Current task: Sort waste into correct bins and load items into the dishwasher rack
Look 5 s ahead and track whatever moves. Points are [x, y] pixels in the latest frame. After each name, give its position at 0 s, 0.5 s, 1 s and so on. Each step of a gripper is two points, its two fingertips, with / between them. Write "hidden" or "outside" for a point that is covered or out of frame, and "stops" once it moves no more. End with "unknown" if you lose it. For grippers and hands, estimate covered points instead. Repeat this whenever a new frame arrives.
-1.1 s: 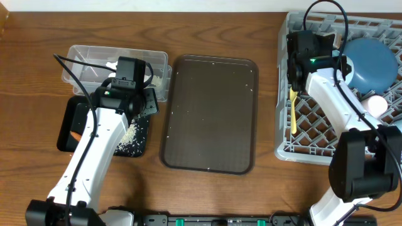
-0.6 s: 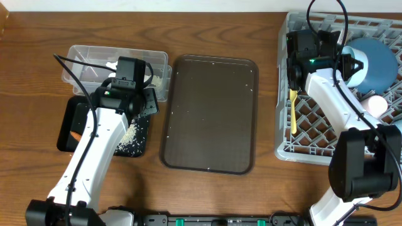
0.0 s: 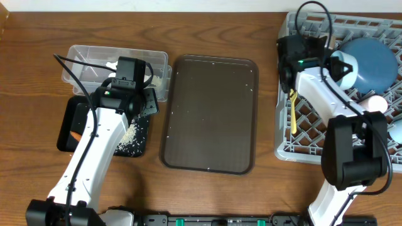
small light blue bowl: [345, 70] [330, 77] [324, 80] stops
robot's left gripper: [132, 105]/[151, 102] [132, 106]/[151, 102] [131, 106]/[153, 102] [134, 109]/[159, 107] [129, 124]/[155, 121] [117, 134]/[149, 132] stops
robot's right gripper: [349, 68]/[349, 68] [314, 74]/[331, 69] [292, 66]/[321, 62] [293, 63]/[325, 65] [315, 88]/[348, 95] [320, 101]/[356, 107] [317, 118]/[353, 124] [313, 130]/[348, 137] [307, 131]/[344, 134] [303, 122]/[340, 123] [299, 127]/[336, 125]

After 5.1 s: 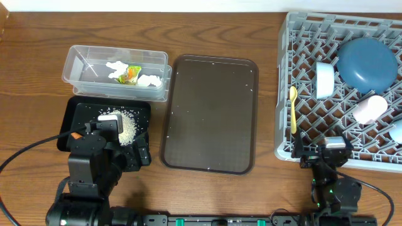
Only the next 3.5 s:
robot's left gripper: [114, 135]/[147, 134] [114, 135]/[147, 134] [114, 135]/[147, 134] [114, 136]/[147, 135] [106, 134]/[139, 130] [107, 127]/[139, 125] stops

